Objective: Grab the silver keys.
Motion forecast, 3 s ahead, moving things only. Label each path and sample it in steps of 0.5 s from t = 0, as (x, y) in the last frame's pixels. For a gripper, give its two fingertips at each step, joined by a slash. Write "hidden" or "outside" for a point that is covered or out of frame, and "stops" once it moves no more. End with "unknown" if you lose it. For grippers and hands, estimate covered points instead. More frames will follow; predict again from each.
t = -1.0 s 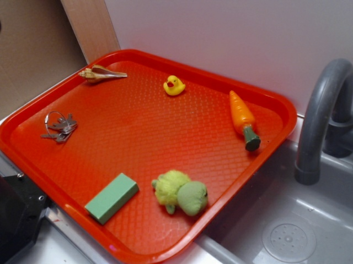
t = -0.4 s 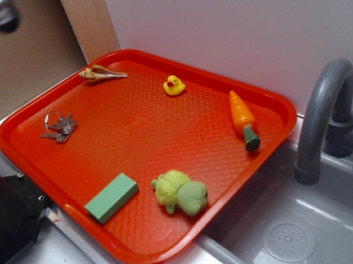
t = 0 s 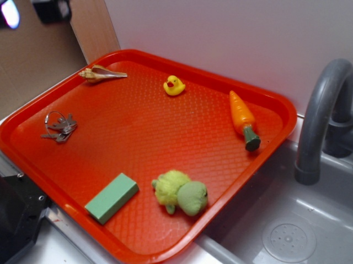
robot's right gripper: (12, 29)/(53, 26) (18, 76)/(57, 72) (17, 85)/(55, 81) (18, 115)/(54, 111) (54, 129)/(83, 126) (72, 121)/(84, 120) (62, 98)/(73, 97)

